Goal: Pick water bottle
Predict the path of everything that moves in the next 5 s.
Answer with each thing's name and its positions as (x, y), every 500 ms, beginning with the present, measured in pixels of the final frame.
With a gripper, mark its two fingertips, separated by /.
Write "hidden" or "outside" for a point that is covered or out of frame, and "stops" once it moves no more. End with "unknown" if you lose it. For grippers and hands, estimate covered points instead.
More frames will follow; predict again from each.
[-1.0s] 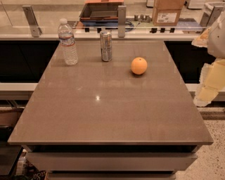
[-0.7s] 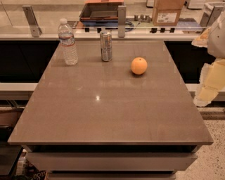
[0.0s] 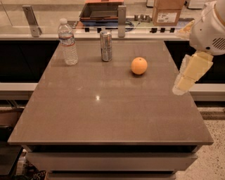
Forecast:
robot gripper: (177, 92)/(176, 35) (150, 89)/(159, 37) (123, 86)/(142, 39) (104, 82)/(130, 40) (102, 77)/(129, 37) (93, 71)/(121, 33) (84, 66)/(111, 30) (75, 60)/(101, 28) (65, 55)/(93, 26) (55, 52)/(85, 24) (46, 50)/(77, 24)

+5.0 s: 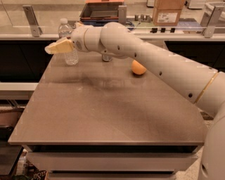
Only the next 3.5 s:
clear plastic water bottle: (68, 44) (66, 44) (58, 45) (35, 67) (21, 106) hidden hidden hidden
robot gripper: (46, 50)/(77, 24) (43, 48)/(70, 27) (46, 43)/(60, 32) (51, 39)/(56, 35) (51, 38)/(55, 36) (51, 38)/(54, 36) stops

